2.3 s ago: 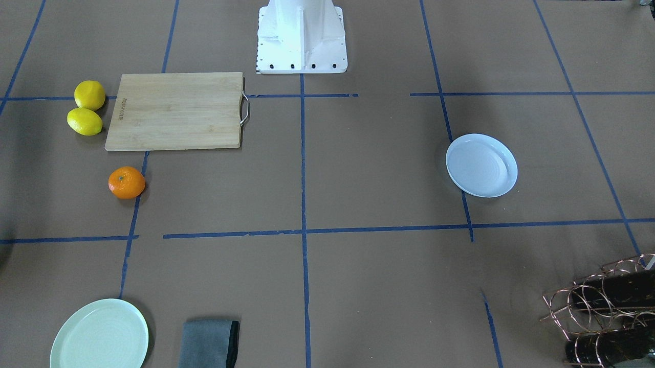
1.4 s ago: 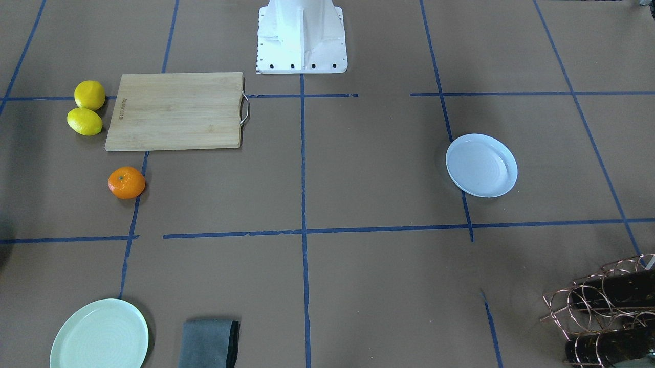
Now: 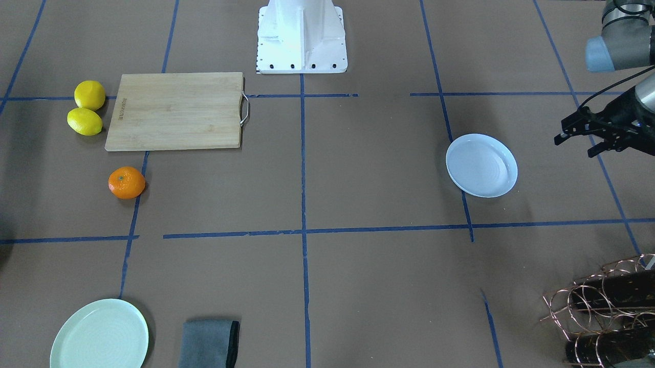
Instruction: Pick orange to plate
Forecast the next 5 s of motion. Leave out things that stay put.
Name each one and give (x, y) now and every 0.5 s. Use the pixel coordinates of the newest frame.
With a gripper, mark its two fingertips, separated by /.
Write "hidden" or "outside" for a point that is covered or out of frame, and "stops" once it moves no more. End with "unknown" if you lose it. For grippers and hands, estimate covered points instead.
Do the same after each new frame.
pale blue plate: (481, 166) (481, 166) (481, 166) (481, 166) (438, 167) (375, 170) (338, 172) (320, 174) (302, 176) stops
robot's left gripper: (568, 160)/(537, 151) (543, 169)/(511, 164) (536, 174)/(507, 170) (515, 175)/(504, 173) (501, 172)/(500, 172) (440, 168)/(439, 168) (333, 168)/(332, 168) (327, 165)/(326, 166) (335, 167)/(334, 167) (339, 159)/(322, 159) (341, 158)/(323, 158)
robot's right gripper: outside outside outside outside outside outside outside outside outside (54, 177)/(16, 185) (122, 176)/(86, 182)

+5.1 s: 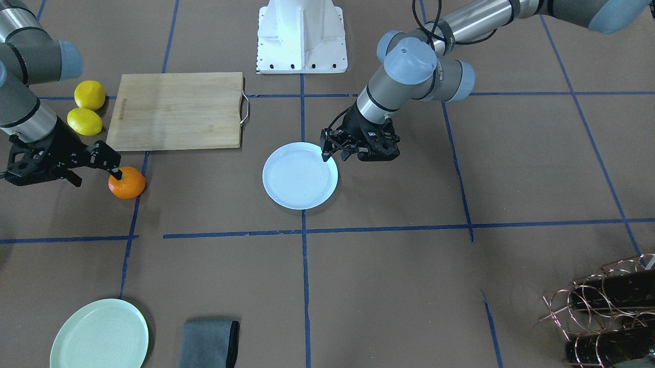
orange: (127, 183) (127, 183) (127, 183) (127, 183) (129, 181) (135, 176) (211, 168) (265, 168) (298, 172) stops
robot's left gripper: (341, 158)/(323, 158) (342, 159)/(324, 159) (343, 159)/(325, 159) (344, 159)/(326, 159) (344, 158)/(326, 158) (345, 151)/(327, 151) (373, 147)/(353, 146) (409, 145)/(380, 146) stops
robot's right gripper: (127, 176)/(90, 181) (141, 176)/(105, 180) (146, 176)/(109, 180) (150, 180)/(113, 184) (149, 186)/(119, 189) (171, 176)/(141, 178) (274, 177)/(244, 174) (312, 189)/(284, 184) (315, 183)/(288, 179) stops

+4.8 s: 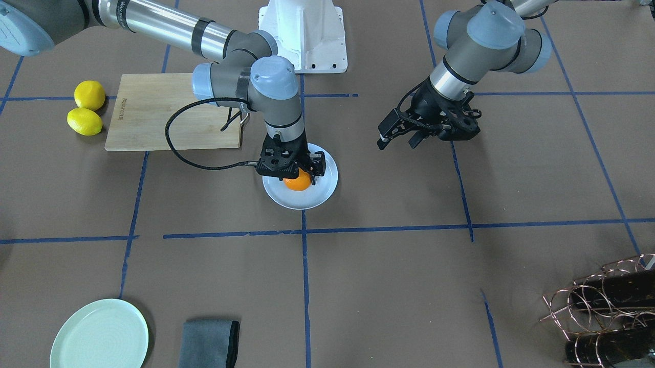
robot's left gripper: (409, 146)/(380, 147) (409, 146)/(380, 147) (412, 145)/(383, 145) (459, 157)/(426, 150) (567, 165)/(529, 154) outside/(653, 145) outside outside outside stops
robot's right gripper: (315, 186)/(287, 182) (321, 176)/(286, 172) (299, 146)/(259, 143) (220, 159)/(179, 155) (107, 175)/(59, 174) outside outside outside outside outside outside

